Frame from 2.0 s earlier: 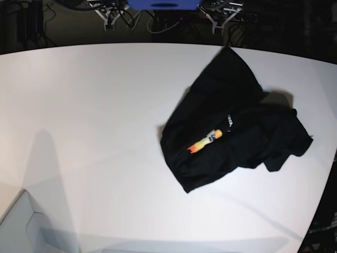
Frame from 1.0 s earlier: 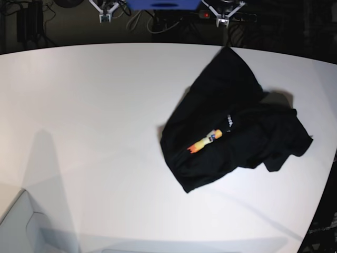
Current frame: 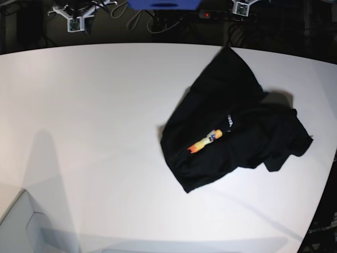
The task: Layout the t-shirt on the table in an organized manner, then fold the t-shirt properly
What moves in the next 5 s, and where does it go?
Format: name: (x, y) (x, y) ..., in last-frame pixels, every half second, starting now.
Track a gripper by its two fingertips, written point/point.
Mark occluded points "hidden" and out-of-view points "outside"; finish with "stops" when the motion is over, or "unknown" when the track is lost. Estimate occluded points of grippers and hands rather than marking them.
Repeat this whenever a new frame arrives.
black printed t-shirt: (231, 125) (231, 125) (231, 125) (231, 125) (231, 125) (231, 125) (231, 125) (231, 125) (231, 125) (232, 134) (223, 149)
robot's left gripper: (229, 14)/(229, 14) (229, 21)/(229, 21) (241, 38)/(219, 32) (268, 65)/(245, 62) (267, 72)/(247, 74) (327, 100)/(308, 106) (320, 108)/(304, 115) (303, 123)/(287, 129) (283, 126)/(281, 127) (285, 183)/(282, 184) (245, 219)/(243, 219)
robot's right gripper: (89, 33)/(88, 33) (83, 50)/(82, 50) (124, 71)/(108, 75) (164, 83)/(145, 90) (179, 84)/(161, 93) (204, 69)/(188, 79) (209, 67)/(194, 77) (209, 67)/(194, 77) (210, 69)/(194, 80) (208, 69)/(193, 79) (206, 67)/(191, 77)

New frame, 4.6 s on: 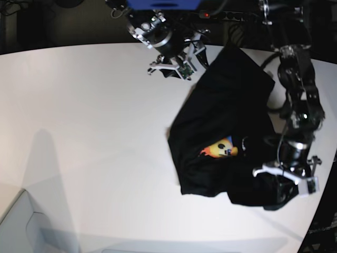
black printed t-shirt: (232, 136) (221, 152) (222, 153) (221, 153) (220, 153) (212, 150) (171, 140) (134, 134) stops
robot's left gripper: (277, 204)/(275, 204) (248, 215)/(245, 216) (294, 189)/(264, 198) (309, 115)/(282, 125) (319, 105)/(294, 117) (323, 115)/(297, 127) (305, 139)/(277, 150) (273, 161)/(243, 168) (247, 172)/(219, 180) (230, 165)/(204, 177) (223, 170)/(202, 186)
robot's right gripper: (209, 68)/(193, 78) (206, 67)/(191, 77) (201, 85)/(185, 95) (172, 140)/(152, 143) (185, 136)/(165, 139) (159, 133)/(158, 133) (83, 127)/(82, 127) (62, 122)/(61, 121) (68, 123)/(54, 117) stops

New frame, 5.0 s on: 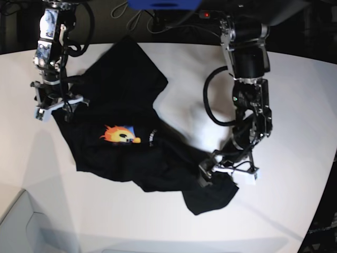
black printed t-shirt: (135, 133) (135, 133) (135, 133) (135, 133) (135, 133) (137, 139) (136, 137) (135, 137) (135, 137) (135, 137) (145, 136)
robot's left gripper: (223, 170)/(202, 186) (216, 162)/(198, 180) (214, 165)/(199, 182) (210, 175)/(203, 184) (216, 198)/(216, 199) (199, 238)/(198, 238) outside (231, 216)/(215, 223) (238, 179)/(223, 186) (227, 180)/(211, 186) (213, 180)/(212, 181)

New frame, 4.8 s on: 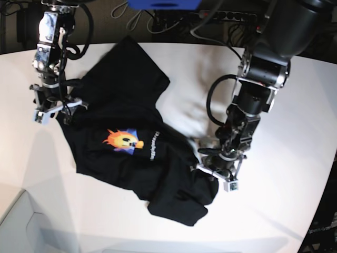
black printed t-shirt: (135, 137) (160, 135) (184, 133) (199, 131) (199, 132) (178, 128) (163, 126) (167, 125) (181, 123) (191, 120) (193, 120)
robot's left gripper: (212, 180)/(205, 182) (239, 174)/(238, 174) (303, 141)/(302, 142) (315, 125)/(314, 127) outside/(327, 127) (321, 106)/(312, 116) (301, 133)/(289, 141) (241, 124)/(225, 126) (271, 122)/(255, 123) (283, 119)/(268, 122) (283, 118)/(268, 121)
robot's right gripper: (70, 125)/(55, 118) (70, 125)/(56, 119) (74, 125)/(60, 118) (104, 125)/(87, 121) (127, 105)/(110, 104) (77, 125)/(63, 119) (82, 135)/(66, 130) (114, 145)/(97, 145) (133, 164)/(115, 165) (137, 182)/(121, 185) (130, 172)/(120, 173)

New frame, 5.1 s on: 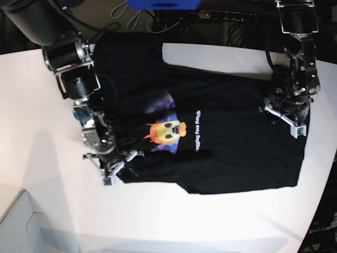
black printed t-shirt: (193, 120) (179, 121) (173, 119) (173, 117) (175, 116) (175, 116) (175, 116) (175, 116) (174, 118) (175, 119) (177, 118)
robot's left gripper: (283, 118)/(268, 121) (277, 120)/(261, 122) (276, 119)/(261, 122) (276, 118)/(261, 121) (276, 118)/(261, 121) (275, 118)/(260, 121) (275, 116)/(260, 119) stops
robot's right gripper: (122, 173)/(121, 173) (81, 164)/(80, 163) (77, 159)/(76, 157) (78, 162)/(74, 158) (73, 176)/(63, 166) (167, 162)/(147, 165) (169, 164)/(150, 169) (157, 167)/(153, 168) (150, 190)/(148, 190) (117, 210)/(116, 210) (115, 209)/(101, 206)

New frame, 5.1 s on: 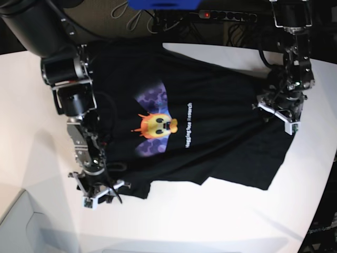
black printed t-shirt: (177, 118) (177, 119) (176, 123) (177, 127) (177, 128) (177, 128) (177, 128) (177, 128) (178, 127) (182, 124) (184, 123)
robot's left gripper: (276, 115)/(260, 117) (292, 144)/(277, 149) (290, 149)/(277, 156) (300, 158)/(286, 165) (304, 137)/(287, 141) (303, 71)/(285, 75) (287, 71)/(268, 75) (279, 73)/(269, 75) (286, 78)/(285, 78) (314, 61)/(313, 61) (321, 60)/(307, 62)
robot's right gripper: (109, 204)/(95, 201) (109, 173)/(95, 172) (97, 160)/(87, 159) (92, 193)/(82, 191) (96, 181)/(85, 179) (109, 129)/(98, 126) (109, 120)/(98, 118) (109, 119)/(98, 117) (108, 129)/(97, 126) (109, 124)/(99, 122) (112, 124)/(102, 122)

